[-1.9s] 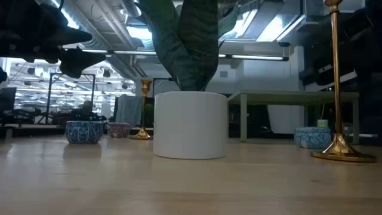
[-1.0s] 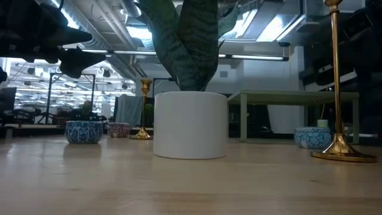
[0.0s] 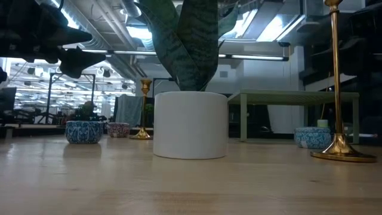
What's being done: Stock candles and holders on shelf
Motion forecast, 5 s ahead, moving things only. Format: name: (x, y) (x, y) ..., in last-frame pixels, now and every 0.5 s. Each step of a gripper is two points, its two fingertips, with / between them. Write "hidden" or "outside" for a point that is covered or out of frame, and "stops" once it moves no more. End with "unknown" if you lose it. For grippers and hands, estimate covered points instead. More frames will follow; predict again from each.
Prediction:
tall brass candle holder: (339, 79) (339, 79) (339, 79) (339, 79) (339, 79) (339, 79) (339, 79) (339, 79) (342, 79) (335, 67) (276, 16)
robot's right gripper: (309, 61)/(308, 61) (311, 58)/(310, 58) (299, 55)/(298, 55) (331, 36)/(329, 37) (375, 22)/(373, 24) outside outside (353, 27)/(324, 40) (339, 12)/(321, 22) outside/(313, 4) outside

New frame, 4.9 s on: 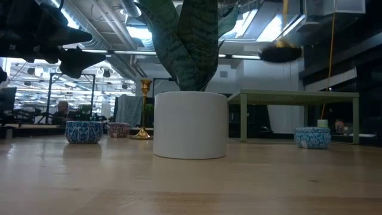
tall brass candle holder: (284, 15) (248, 18) (255, 33) (285, 53) (281, 54) (272, 56) (248, 60) (243, 62) stops
robot's right gripper: outside outside (255, 7)/(255, 8) (279, 37)/(281, 38) (282, 43)/(284, 44) (270, 40)/(271, 41) (244, 45)/(245, 46) (241, 44)/(242, 45) (240, 44)/(242, 45) (239, 42)/(242, 45) (247, 36)/(251, 40)

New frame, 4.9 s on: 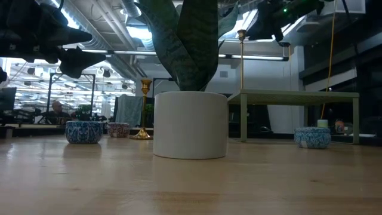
robot's right gripper: (245, 36)/(249, 39) (251, 31)/(254, 36) (248, 21)/(247, 26) (240, 26)/(237, 33) (229, 43)/(227, 50) (208, 84)/(208, 88) (199, 83)/(199, 87) (193, 78)/(194, 81) (194, 71)/(194, 72) (201, 4)/(201, 7) outside

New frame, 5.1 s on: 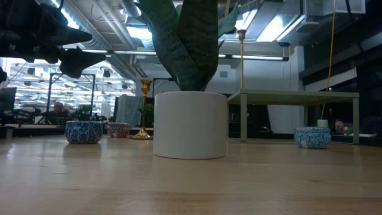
medium brass candle holder: (227, 8) (246, 23) (262, 37) (264, 51) (266, 64) (267, 70) stops
robot's right gripper: outside outside (259, 34)/(260, 35) (262, 51)/(263, 52) (263, 60)/(264, 61) (262, 60)/(265, 61) (265, 57)/(273, 60) (271, 43)/(277, 49) (259, 28)/(261, 37) (223, 32)/(225, 41) (192, 49)/(194, 56)

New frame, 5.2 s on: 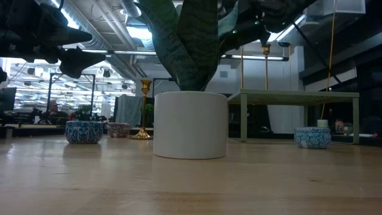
robot's left gripper: (104, 57)/(91, 39) (104, 57)/(91, 39) (104, 57)/(91, 39) (104, 55)/(91, 35) (104, 55)/(92, 32) (99, 43)/(76, 19) (80, 19)/outside outside outside outside outside
robot's right gripper: (183, 53)/(185, 59) (180, 55)/(182, 61) (178, 53)/(180, 59) (176, 53)/(180, 60) (176, 53)/(180, 60) (176, 53)/(180, 61) (177, 55)/(181, 62) (177, 55)/(181, 62) (179, 61)/(183, 67) stops

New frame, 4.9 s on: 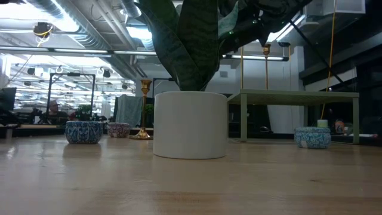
slender brass candle holder: hidden hidden (106, 25) (136, 25) hidden hidden hidden (221, 4) (246, 6) (271, 17) (286, 38)
robot's right gripper: (179, 59)/(182, 66) (177, 49)/(178, 59) (185, 8)/(184, 21) outside outside outside/(184, 0) outside outside outside outside/(259, 0) (284, 34)/(285, 35)

